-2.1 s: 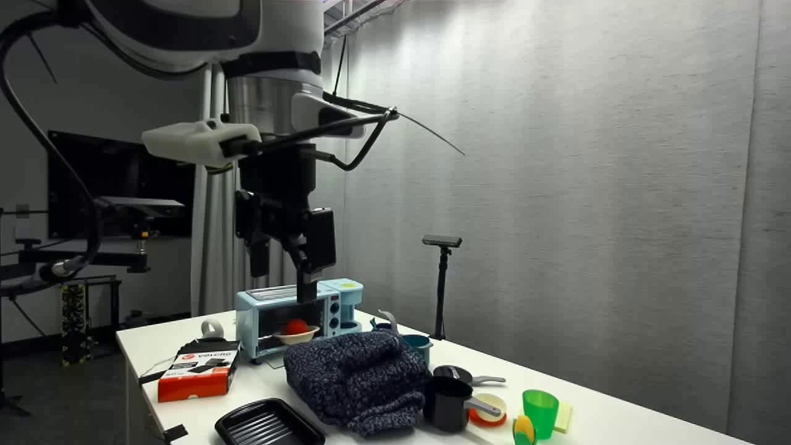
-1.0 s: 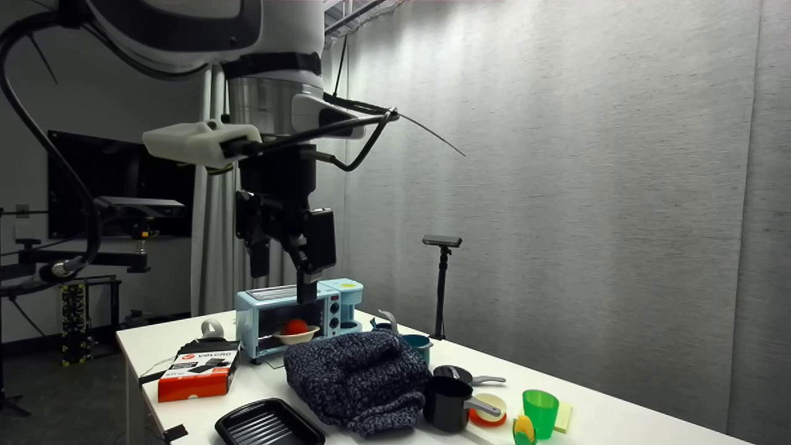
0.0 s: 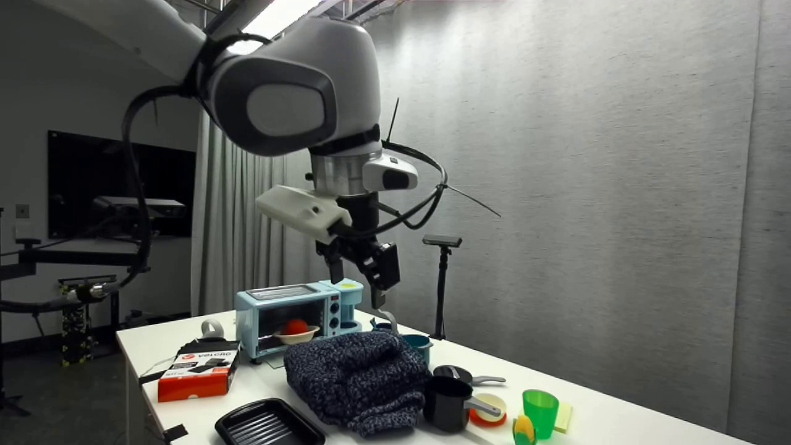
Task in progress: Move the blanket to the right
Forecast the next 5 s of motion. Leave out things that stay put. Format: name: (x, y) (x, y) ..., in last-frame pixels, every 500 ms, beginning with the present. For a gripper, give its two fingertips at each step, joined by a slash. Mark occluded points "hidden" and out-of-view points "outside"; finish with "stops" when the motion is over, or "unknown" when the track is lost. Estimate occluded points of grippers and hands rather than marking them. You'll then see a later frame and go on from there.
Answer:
gripper: (378, 305)/(339, 283) (398, 313)/(362, 294) (398, 311)/(363, 292) (398, 310)/(363, 293) (396, 316)/(366, 299) (382, 323)/(356, 305) (371, 345)/(353, 331) (380, 362)/(377, 360) (410, 389)/(410, 389) (401, 339)/(401, 339) (374, 302)/(374, 301)

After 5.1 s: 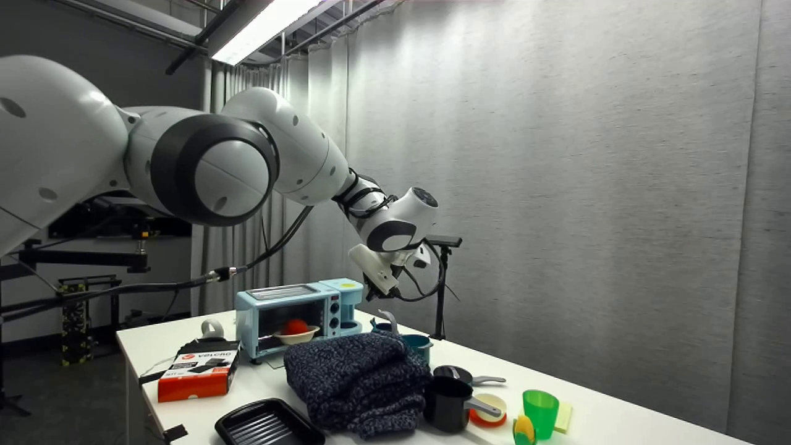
dark blue patterned blanket: (357, 381) (357, 381) (359, 383) (362, 388) (365, 391) (365, 391) (365, 392) (365, 393) (367, 399) (370, 404) (371, 409)
gripper: (371, 301)/(371, 301) (360, 324)/(360, 324) (363, 349)/(363, 349) (387, 368)/(387, 368) (381, 379)/(380, 379) (380, 378)/(380, 378) (378, 404)/(378, 403) (381, 406)/(381, 406) (391, 421)/(390, 420) outside outside

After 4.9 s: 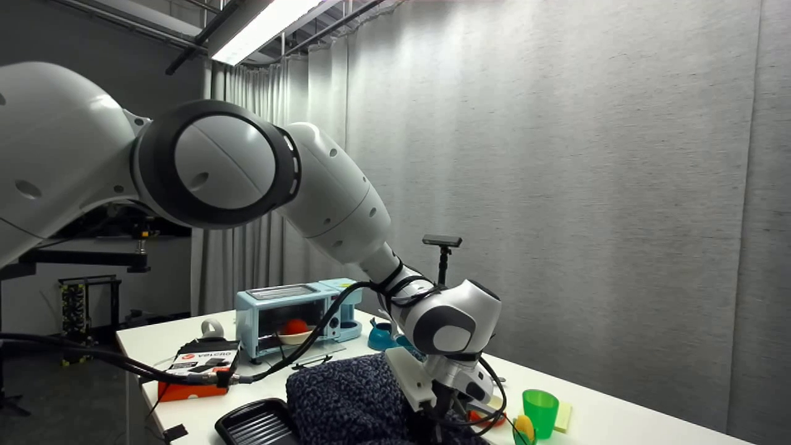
dark blue patterned blanket: (372, 409) (366, 405) (363, 403) (360, 402) (357, 400) (357, 399) (358, 398) (361, 401) (363, 403) (368, 407) (379, 415)
gripper: outside (391, 425)/(391, 425) (375, 411)/(375, 410) (376, 410)/(375, 410) (376, 410)/(376, 410) (381, 383)/(380, 383) (371, 338)/(370, 338) (346, 372)/(346, 371) (348, 387)/(347, 387) (357, 392)/(357, 392) (372, 403)/(372, 402)

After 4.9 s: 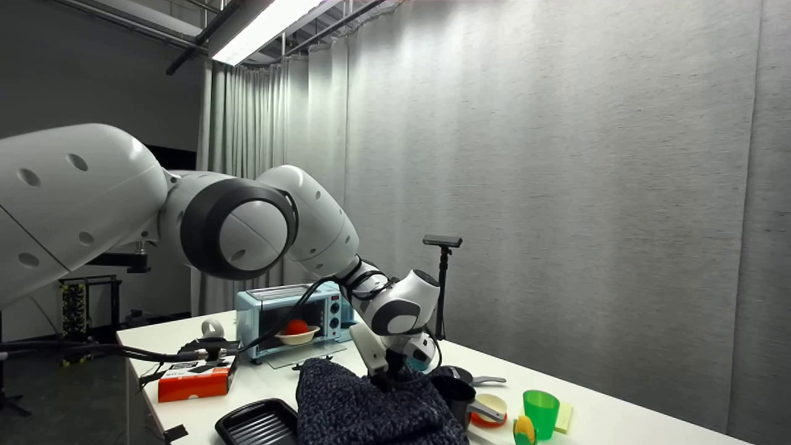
dark blue patterned blanket: (378, 414) (382, 421) (379, 425) (373, 430) (373, 435) (373, 433) (371, 430) (370, 428) (371, 428) (383, 434) (394, 440)
gripper: (371, 401)/(371, 401) (374, 411)/(374, 411) (374, 422)/(374, 422) (376, 442)/(376, 442) outside (371, 435)/(371, 435) (356, 416)/(356, 416) (352, 398)/(352, 398) (346, 377)/(346, 377) (340, 423)/(339, 423) outside

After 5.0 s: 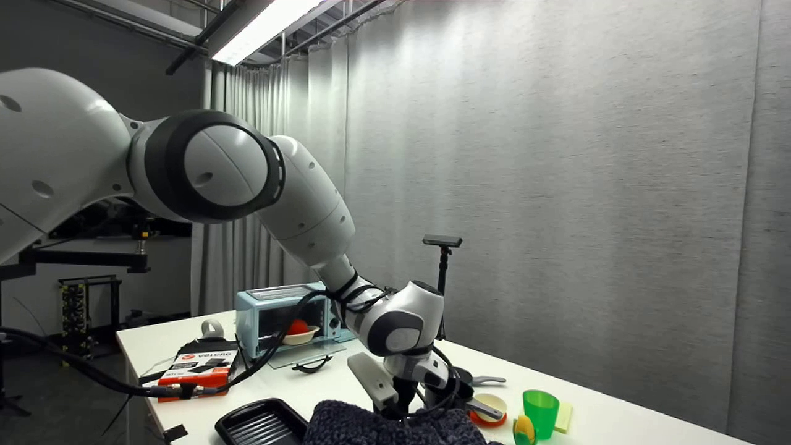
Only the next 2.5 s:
gripper: outside outside outside outside (391, 399)/(391, 399) (387, 360)/(382, 357)

